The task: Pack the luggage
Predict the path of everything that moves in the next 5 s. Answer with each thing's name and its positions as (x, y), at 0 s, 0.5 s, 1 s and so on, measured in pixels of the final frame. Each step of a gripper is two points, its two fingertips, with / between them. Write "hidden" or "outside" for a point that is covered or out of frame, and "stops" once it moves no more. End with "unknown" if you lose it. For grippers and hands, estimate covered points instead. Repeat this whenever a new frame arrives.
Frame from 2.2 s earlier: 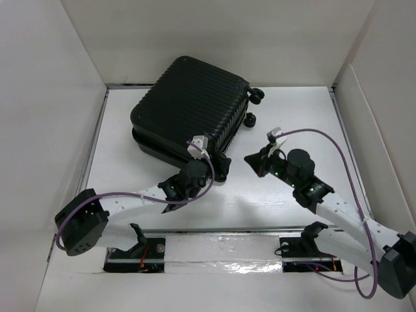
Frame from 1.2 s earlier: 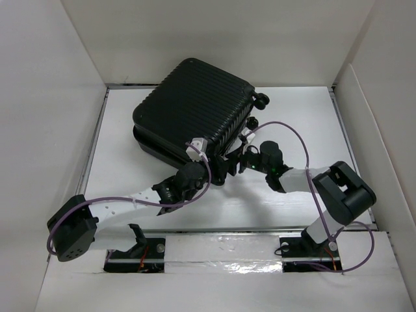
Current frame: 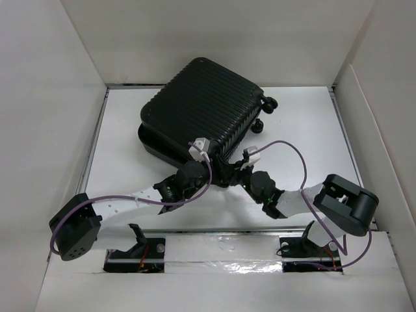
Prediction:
black hard-shell suitcase: (201, 116) (206, 118) (206, 120) (207, 118) (208, 115) (207, 121) (206, 126) (207, 126) (208, 125) (211, 122) (229, 118)
robot's left gripper: (222, 164)/(233, 165) (214, 161)/(233, 162) (180, 164)/(181, 163) (198, 167)/(200, 167) (193, 163)/(196, 162) (128, 123)/(134, 115) (139, 130)/(141, 124) (141, 136)/(143, 133) (144, 142)/(147, 138) (153, 145)/(155, 143) (186, 159)/(190, 157)
robot's right gripper: (221, 166)/(221, 166) (222, 169)/(222, 169) (217, 174)/(217, 174) (214, 178)/(214, 178) (208, 174)/(208, 174) (208, 187)/(208, 187) (209, 189)/(209, 189) (212, 189)/(212, 189) (213, 189)/(213, 189) (225, 183)/(225, 183) (217, 186)/(217, 186)

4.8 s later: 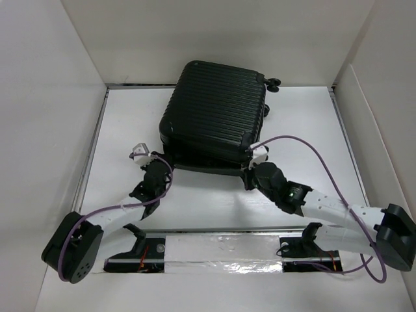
black hard-shell suitcase: (214, 118) (248, 118) (248, 118) (248, 118) (248, 118) (249, 118) (250, 117) (251, 115) (236, 120) (228, 122) (227, 122)
robot's left gripper: (167, 156)/(170, 154) (218, 170)/(219, 169) (206, 168)/(208, 168) (216, 171)/(226, 170) (183, 148)/(191, 144) (195, 142)/(203, 138) (199, 134)/(204, 132) (200, 130)/(202, 129) (182, 136)/(185, 134) (177, 135)/(179, 133) (177, 135)/(179, 133)
robot's right gripper: (238, 173)/(238, 173) (206, 187)/(206, 187) (263, 166)/(269, 165) (263, 166)/(269, 165) (264, 165)/(269, 164) (263, 166)/(268, 165) (262, 167)/(267, 166) (265, 166)/(271, 165) (275, 160)/(282, 160) (267, 156)/(276, 153) (265, 163)/(274, 160)

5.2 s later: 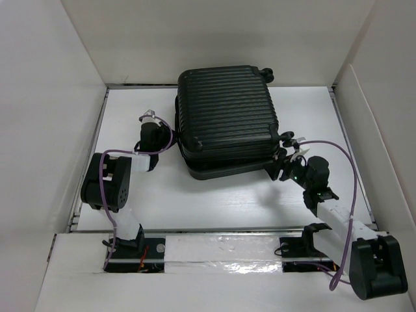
black hard-shell suitcase: (227, 122) (227, 122) (227, 122) (226, 122) (226, 123) (226, 127) (232, 129) (251, 126) (276, 122) (294, 120) (281, 126)
robot's left gripper: (178, 135)/(180, 133) (177, 135)/(179, 133) (177, 135)/(179, 133) (177, 134)/(179, 133) (176, 134)/(178, 133) (178, 140)/(180, 139) (182, 155)/(185, 153) (217, 159)/(222, 158) (230, 147)/(233, 146) (237, 179)/(238, 179) (212, 146)/(219, 144)
robot's right gripper: (264, 164)/(273, 161) (266, 164)/(274, 161) (264, 165)/(274, 162) (267, 161)/(271, 160) (268, 162)/(269, 162) (228, 176)/(228, 175) (219, 189)/(219, 189) (268, 166)/(268, 166) (248, 183)/(248, 183) (248, 160)/(248, 160) (236, 177)/(236, 177)

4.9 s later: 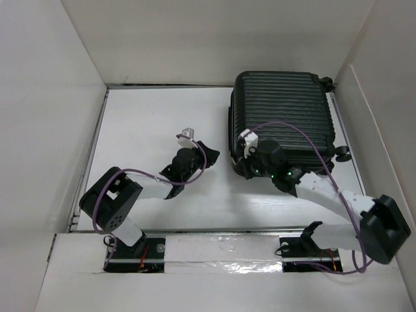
black hard-shell suitcase: (282, 123) (277, 135) (281, 134) (285, 133) (281, 131) (273, 125) (273, 123) (294, 141) (315, 162) (299, 157) (283, 153)
robot's left gripper: (216, 153)/(219, 152) (218, 148)/(224, 146) (219, 142)/(226, 141) (227, 138)/(230, 137) (226, 141)/(229, 141) (221, 151)/(224, 150) (231, 152)/(235, 152) (240, 152)/(243, 151) (253, 171)/(255, 171) (228, 180)/(230, 180) (226, 186)/(227, 186)
robot's right gripper: (233, 167)/(233, 167) (248, 190)/(248, 190) (248, 190)/(248, 190) (249, 187)/(249, 187) (254, 180)/(254, 180) (256, 176)/(256, 176) (261, 175)/(261, 175) (240, 189)/(240, 189) (271, 128)/(294, 124) (348, 128)/(368, 143) (334, 111)/(351, 122)

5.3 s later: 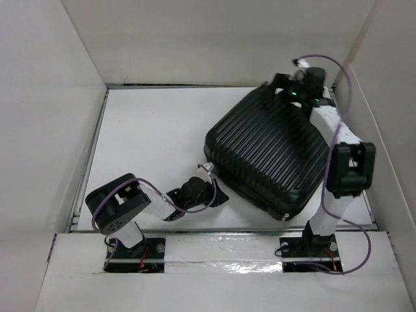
black hard-shell suitcase: (273, 150) (257, 140) (257, 138) (244, 136) (228, 133) (215, 130) (215, 130) (216, 129) (219, 123) (222, 123) (226, 126)
robot's left gripper: (227, 196)/(229, 197) (232, 201)/(234, 202) (233, 193)/(234, 193) (225, 197)/(227, 198) (232, 194)/(235, 195) (212, 177)/(216, 178) (203, 189)/(210, 189) (210, 180)/(221, 182) (220, 174)/(230, 175) (218, 174)/(229, 174) (153, 145)/(167, 137)
robot's right gripper: (261, 94)/(277, 94) (221, 91)/(233, 85) (323, 124)/(344, 133) (284, 106)/(300, 108) (270, 109)/(270, 109) (266, 171)/(272, 170) (264, 168)/(272, 167) (264, 169)/(265, 169) (245, 182)/(246, 181) (243, 177)/(244, 176) (255, 181)/(256, 180)

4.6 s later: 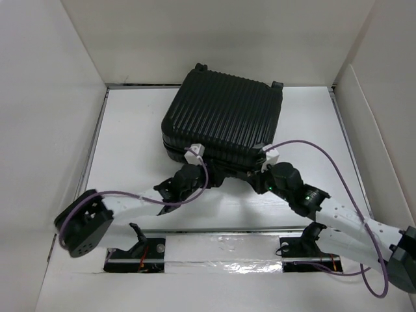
black hard-shell suitcase: (223, 123) (227, 126) (234, 129) (244, 127) (255, 126) (255, 126) (250, 126) (229, 125) stops
robot's left gripper: (214, 172)/(225, 172) (145, 143)/(158, 133) (159, 131)/(166, 119) (185, 149)/(194, 142) (201, 157)/(210, 152) (193, 155)/(204, 151) (199, 162)/(211, 161) (202, 168)/(214, 168) (200, 168)/(212, 167) stops
robot's right gripper: (247, 177)/(248, 177) (258, 181)/(259, 180) (271, 179)/(273, 178) (291, 155)/(291, 155) (267, 163)/(267, 163) (305, 124)/(326, 129) (283, 95)/(297, 96) (247, 89)/(261, 84) (293, 104)/(293, 104) (293, 136)/(298, 137) (288, 132)/(291, 135)

